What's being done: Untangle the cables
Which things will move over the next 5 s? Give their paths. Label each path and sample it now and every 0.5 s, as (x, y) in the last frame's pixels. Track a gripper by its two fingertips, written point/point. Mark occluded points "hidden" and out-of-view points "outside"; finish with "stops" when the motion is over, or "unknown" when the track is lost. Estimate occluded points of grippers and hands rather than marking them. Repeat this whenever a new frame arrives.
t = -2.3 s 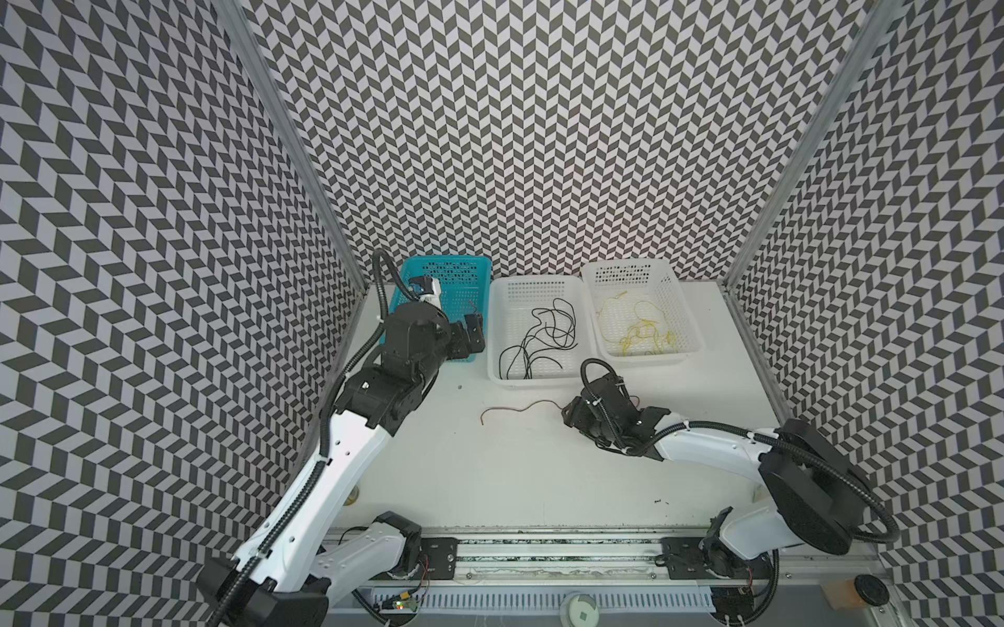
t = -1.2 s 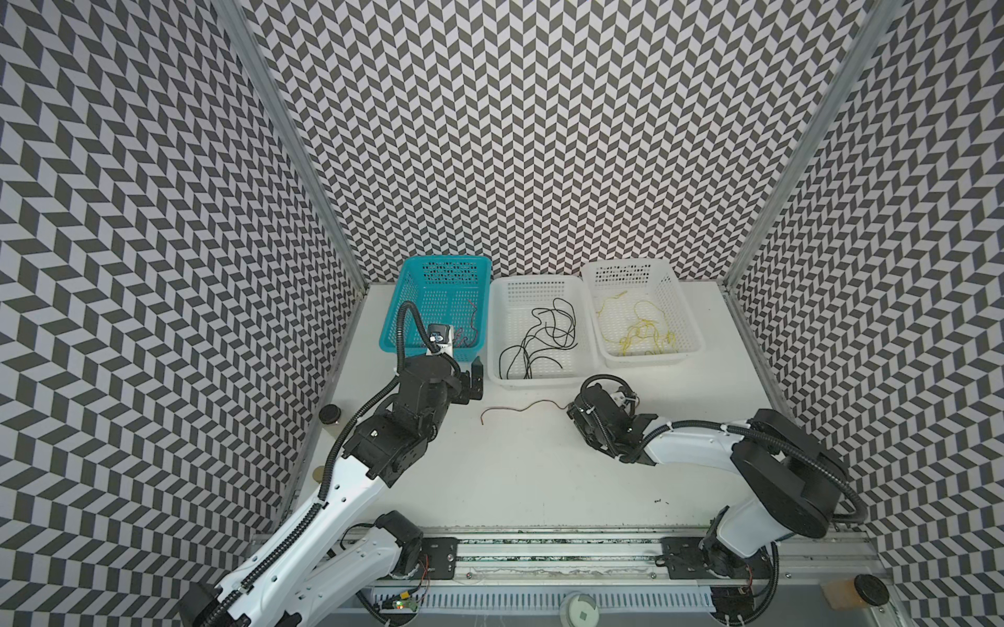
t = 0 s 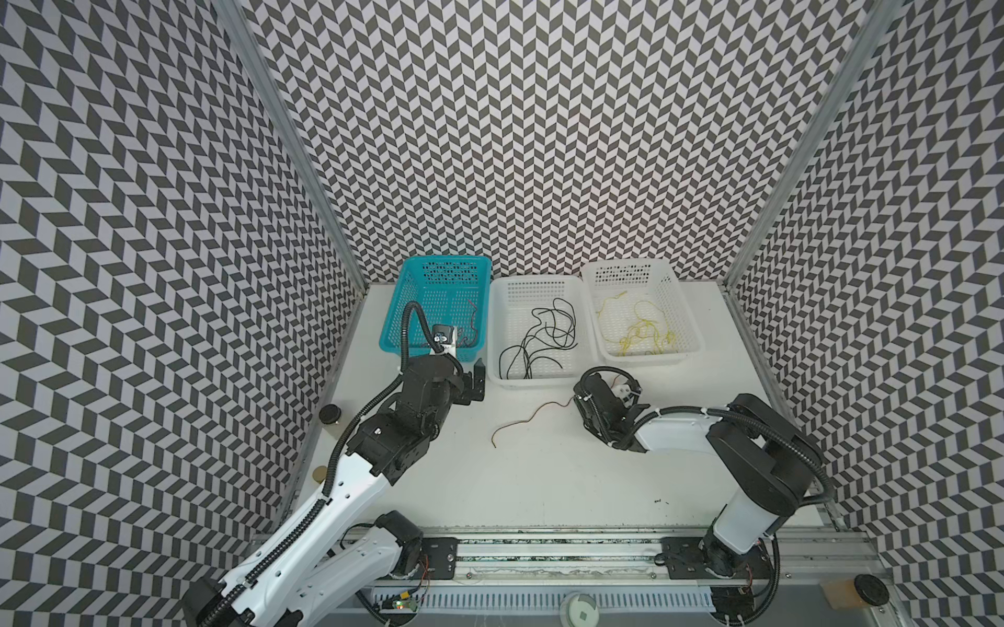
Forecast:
red cable: (566, 406) (574, 419) (579, 426) (586, 431) (602, 434) (618, 426) (609, 398) (577, 354) (508, 298) (461, 270) (453, 279)
left gripper: (439, 359)/(480, 357) (440, 359)/(480, 358) (441, 361)/(482, 359) (441, 361)/(482, 359) (436, 362)/(478, 361) (421, 371)/(467, 369) (407, 378)/(457, 377) (395, 376)/(449, 375) (394, 376)/(447, 373) stops
right gripper: (573, 400)/(577, 397) (575, 400)/(580, 397) (578, 403)/(583, 399) (585, 406)/(589, 401) (602, 403)/(607, 398) (616, 393)/(623, 390) (603, 367)/(609, 364) (565, 328)/(571, 324) (491, 284)/(497, 281) (444, 264)/(451, 261) (440, 267)/(446, 265)

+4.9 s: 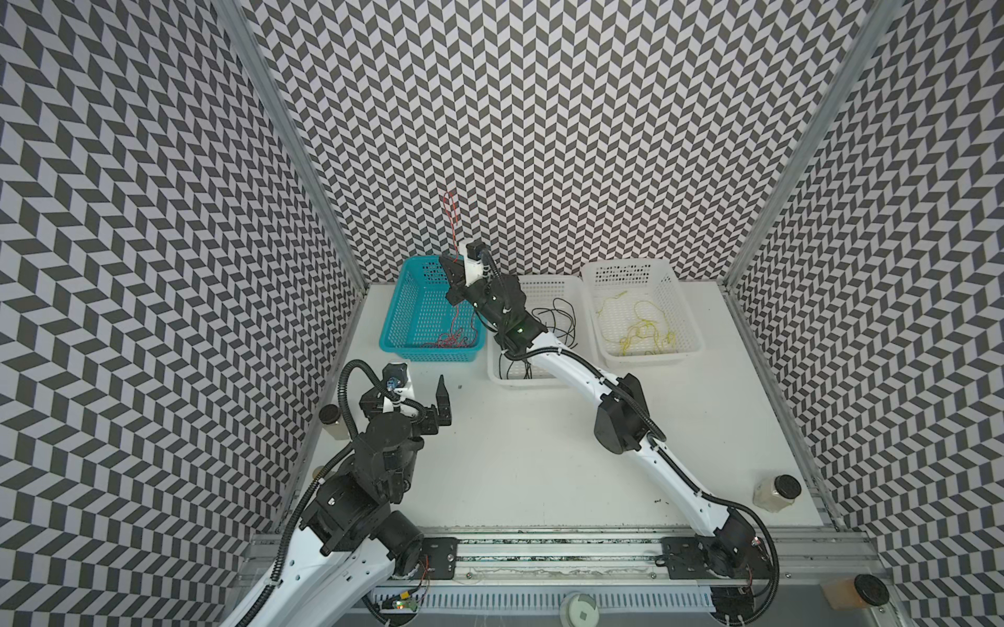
red cable: (455, 273) (445, 303) (448, 303) (449, 307) (449, 311) (450, 314) stops
left gripper: (387, 376)/(441, 373) (386, 376)/(441, 373) (387, 378)/(442, 375) (387, 378)/(442, 375) (388, 378)/(442, 375) (389, 378)/(442, 375) (389, 379)/(444, 376) (389, 379)/(444, 376) (393, 379)/(447, 377) (403, 377)/(452, 375) (411, 372)/(453, 371)
right gripper: (439, 260)/(445, 257) (444, 296)/(450, 295) (446, 298)/(456, 293) (450, 300)/(468, 290) (452, 311)/(474, 298) (452, 318)/(475, 304) (447, 314)/(473, 298) (442, 293)/(473, 278) (494, 280)/(532, 270) (610, 321)/(656, 317) (662, 369)/(704, 369)

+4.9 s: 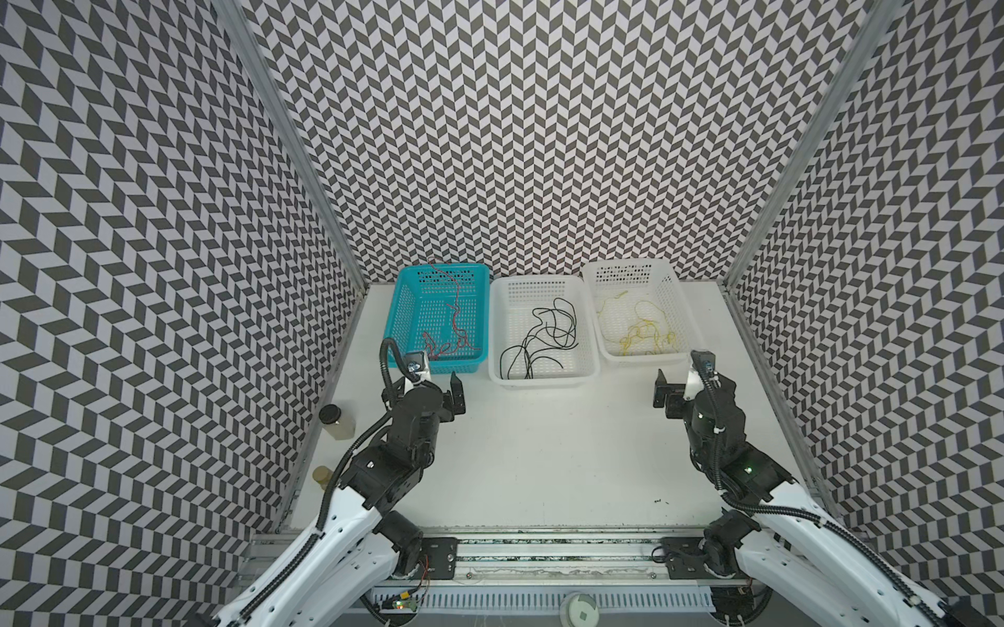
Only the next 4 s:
left gripper: (411, 373)/(455, 371) (411, 370)/(445, 367) (409, 365)/(441, 362) (408, 360)/(438, 357) stops
right gripper: (659, 368)/(703, 368) (676, 371)/(709, 373) (661, 372)/(691, 374) (653, 371)/(681, 373) stops

